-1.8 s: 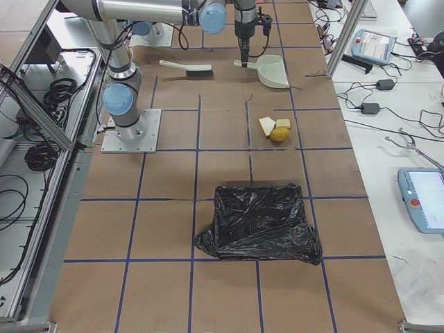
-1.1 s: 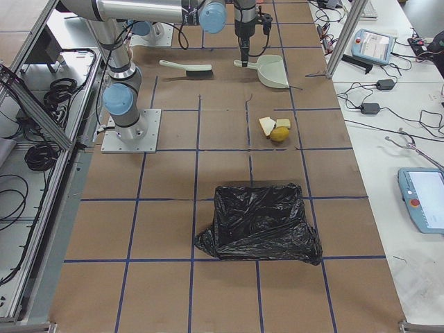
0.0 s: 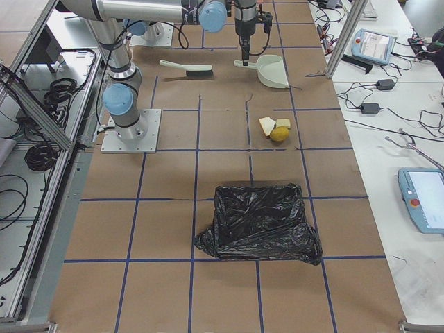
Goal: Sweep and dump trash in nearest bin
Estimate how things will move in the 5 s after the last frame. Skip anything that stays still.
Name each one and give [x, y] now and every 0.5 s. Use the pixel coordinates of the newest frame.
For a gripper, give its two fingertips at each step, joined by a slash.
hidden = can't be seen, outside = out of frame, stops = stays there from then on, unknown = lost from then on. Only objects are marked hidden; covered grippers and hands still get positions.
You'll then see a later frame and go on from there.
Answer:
robot's left gripper: [230, 7]/[230, 17] [215, 22]/[214, 32] [199, 36]/[197, 44] [190, 44]/[188, 53] [187, 50]/[186, 58] [183, 55]/[179, 64] [180, 57]/[178, 68] [177, 58]/[175, 69] [176, 60]/[174, 69] [176, 62]/[175, 69] [176, 64]/[175, 68]

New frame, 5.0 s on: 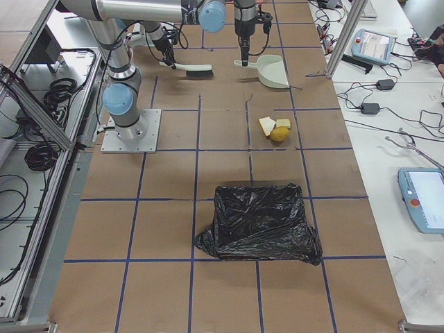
pale hand brush with black bristles: [192, 69] [195, 67] [199, 65] [203, 61] [215, 46] [227, 32] [237, 17] hidden hidden hidden hidden
robot's left gripper: [176, 64]/[175, 68] [176, 64]/[175, 67] [179, 62]/[179, 65] [185, 57]/[184, 60] [195, 43]/[195, 46] [211, 27]/[211, 30] [228, 13]/[227, 16] [233, 6]/[233, 9] stops
robot's right gripper: [245, 52]/[245, 66] [245, 52]/[245, 66] [245, 52]/[245, 66] [245, 52]/[245, 66] [245, 52]/[245, 65] [246, 52]/[245, 65] [244, 53]/[244, 66] [246, 50]/[247, 63] [251, 43]/[254, 54] [255, 44]/[257, 55] [253, 50]/[255, 61]

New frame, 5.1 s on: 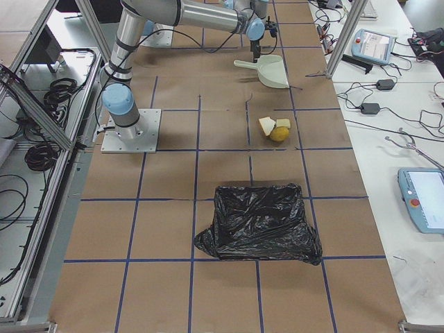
pale hand brush with black bristles: hidden hidden hidden hidden hidden hidden hidden hidden hidden [250, 19] [252, 30]
pale green dustpan: [269, 71] [269, 71] [269, 71] [269, 71] [270, 71] [271, 68] [272, 62] [276, 65] [280, 84] [282, 110] [283, 129]
robot's right gripper: [252, 52]/[254, 63] [250, 58]/[252, 68] [249, 61]/[250, 71] [249, 62]/[249, 72] [249, 66]/[250, 70] [250, 64]/[251, 67] [251, 57]/[251, 60] [253, 60]/[255, 64] [256, 76]/[259, 80] [258, 110]/[264, 114] [269, 145]/[278, 147]

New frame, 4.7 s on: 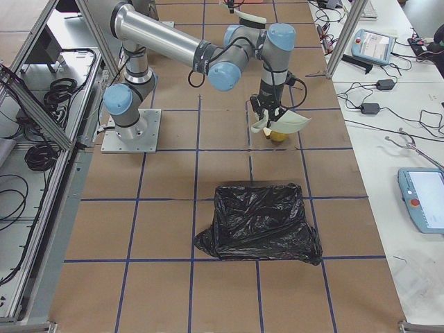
pale hand brush with black bristles: [250, 19] [253, 36] [256, 53] [259, 70] [263, 85] [265, 98] [265, 108] [265, 115] [264, 122] [264, 127] [264, 123]
pale green dustpan: [283, 120] [283, 133] [282, 147] [282, 158] [281, 155] stops
white bread wedge: [266, 126] hidden hidden hidden hidden hidden hidden hidden hidden [268, 145] [269, 145]
yellow potato-like lump: [279, 134] [279, 134] [279, 134] [279, 134] [279, 134] [279, 134] [279, 135] [280, 138] [281, 141] [282, 144] [282, 145]
pale yellow sponge piece: hidden hidden hidden [283, 123] [283, 123] [283, 123] [283, 125] [283, 129] [284, 134] [284, 138] [283, 140]
robot's left gripper: [233, 11]/[232, 14] [232, 15]/[231, 18] [234, 32]/[233, 35] [240, 60]/[240, 64] [247, 77]/[246, 81] [245, 89]/[245, 93] [245, 98]/[245, 102] [244, 103]/[244, 107] [244, 112]/[244, 116] [242, 124]/[242, 128] [240, 134]/[240, 137]
robot's right gripper: [261, 123]/[268, 127] [275, 156]/[283, 157] [288, 173]/[296, 173] [290, 175]/[297, 175] [289, 172]/[297, 171] [286, 171]/[294, 170] stops

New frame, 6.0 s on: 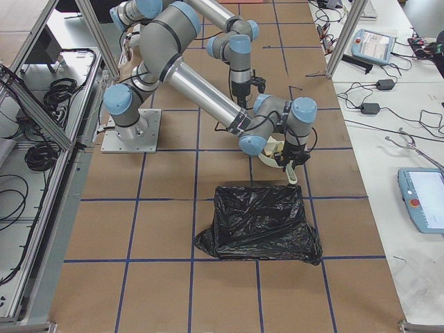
pale hand brush with black bristles: [264, 115] [246, 96] [228, 77] [215, 66] [207, 67] [203, 68] stops
pale green dustpan: [279, 153] [280, 151] [281, 149] [279, 142] [274, 131] [267, 132] [258, 152] [256, 181] [254, 205] [254, 218] [257, 220]
white bread wedge: [271, 145] [271, 143] [272, 141] [270, 135] [265, 123] [254, 124] [243, 143] [239, 169] [235, 192] [234, 206] [238, 208]
yellow potato-like lump: [284, 148] [284, 148] [284, 147] [281, 142] [276, 132] [266, 134] [254, 155] [252, 183] [249, 207] [248, 222] [252, 222]
pale yellow sponge piece: [283, 144] [283, 143] [284, 141] [282, 135] [278, 123] [275, 117] hidden hidden hidden hidden hidden
robot's left gripper: [242, 120]/[242, 122] [233, 92]/[234, 96] [210, 69]/[210, 73] [193, 57]/[193, 60] [186, 61]/[186, 64] [186, 63]/[186, 66] [185, 65]/[184, 68] [184, 65]/[184, 68] [186, 62]/[185, 68] [198, 50]/[197, 60] [223, 19]/[223, 29]
robot's right gripper: [284, 170]/[291, 170] [284, 170]/[291, 170] [284, 169]/[292, 169] [287, 161]/[295, 160] [281, 149]/[289, 148] [269, 149]/[277, 149] [256, 176]/[265, 175] [254, 203]/[263, 202] [257, 238]/[267, 237] [256, 250]/[267, 249] [262, 245]/[273, 244]

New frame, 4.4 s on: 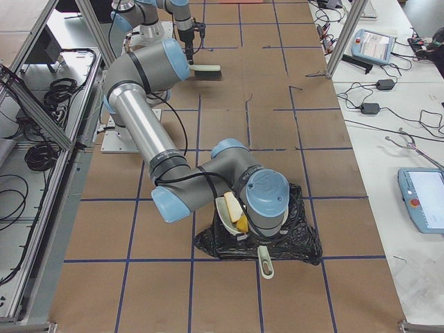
pale green dustpan: [253, 217] [256, 220] [259, 223] [259, 224] [258, 226] [257, 227] [256, 229] [255, 230] [253, 216] [255, 196] [272, 157]
white bread wedge: [233, 206] [237, 207] [241, 208] [241, 210] [240, 212] [237, 211] [233, 209] [230, 208] stops
yellow potato-like lump: [248, 222] [252, 222] [256, 221] [257, 221] [258, 221] [258, 220] stops
pale yellow sponge piece: hidden hidden [264, 209] [265, 210] [268, 212] [269, 209] [270, 207] stops
robot's left gripper: [193, 53]/[193, 63] [218, 27]/[218, 36] outside/[231, 8] outside outside stops
robot's right gripper: [256, 250]/[267, 249] [259, 246]/[270, 245] [267, 247]/[279, 246] [274, 246]/[285, 245] [268, 242]/[279, 242] [262, 238]/[274, 237] [263, 241]/[274, 239] [265, 240]/[276, 238] [260, 227]/[272, 224] [259, 200]/[270, 196] [273, 167]/[283, 164]

